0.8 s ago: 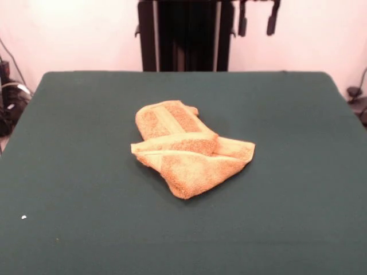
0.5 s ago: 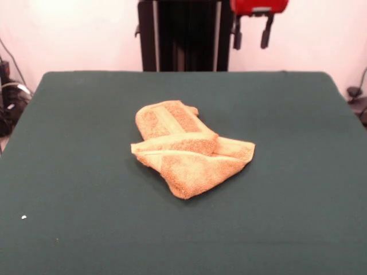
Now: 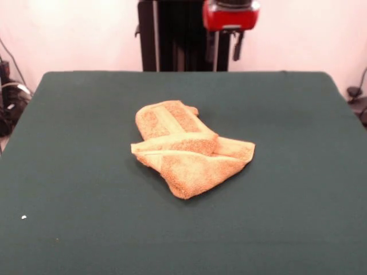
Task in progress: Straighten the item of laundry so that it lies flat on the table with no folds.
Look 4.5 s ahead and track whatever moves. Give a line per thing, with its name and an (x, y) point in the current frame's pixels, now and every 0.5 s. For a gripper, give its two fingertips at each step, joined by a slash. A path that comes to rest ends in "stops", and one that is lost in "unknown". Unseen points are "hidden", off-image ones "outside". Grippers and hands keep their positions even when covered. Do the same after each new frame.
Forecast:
gripper: (231, 61)/(213, 61) (204, 69)/(186, 69) (203, 80)/(185, 81) (203, 95)/(186, 96) (204, 102)/(187, 103) (208, 112)/(191, 113) (213, 116)/(195, 118) (208, 120)/(189, 122) (196, 129)/(176, 131) (195, 141)/(175, 143)

